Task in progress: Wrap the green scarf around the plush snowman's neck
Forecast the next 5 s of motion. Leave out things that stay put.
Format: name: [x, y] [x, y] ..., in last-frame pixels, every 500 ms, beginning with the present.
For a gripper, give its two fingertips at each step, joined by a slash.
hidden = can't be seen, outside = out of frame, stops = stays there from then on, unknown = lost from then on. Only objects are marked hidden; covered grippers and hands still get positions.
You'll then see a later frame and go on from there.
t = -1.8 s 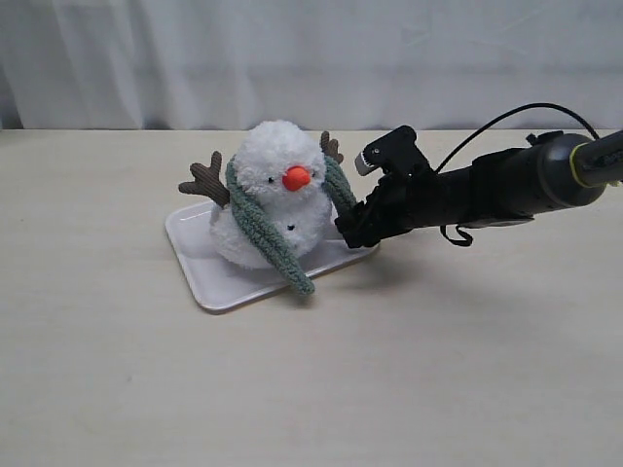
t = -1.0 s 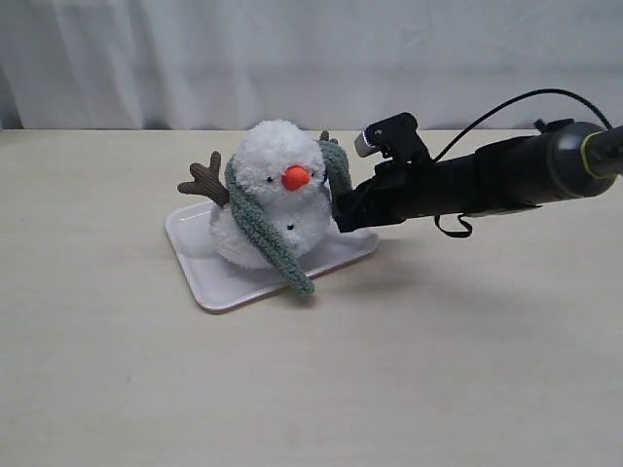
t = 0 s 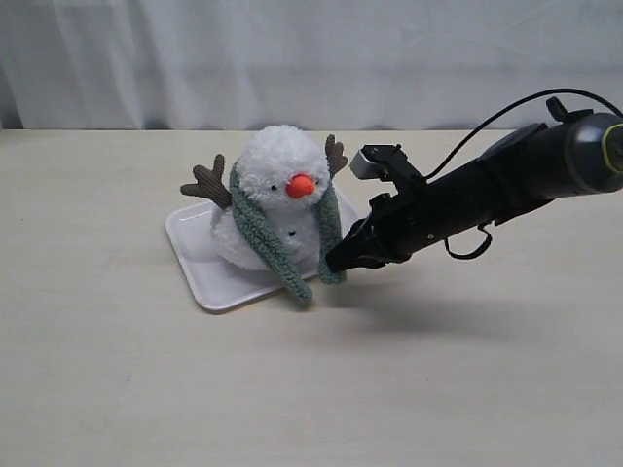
robot's right gripper: [331, 264]/[333, 264] [334, 267]/[336, 266] [333, 278]/[342, 275] [350, 264]/[382, 249] [399, 204]/[408, 200] [507, 129]/[511, 127] [609, 58]/[614, 57] outside outside outside outside

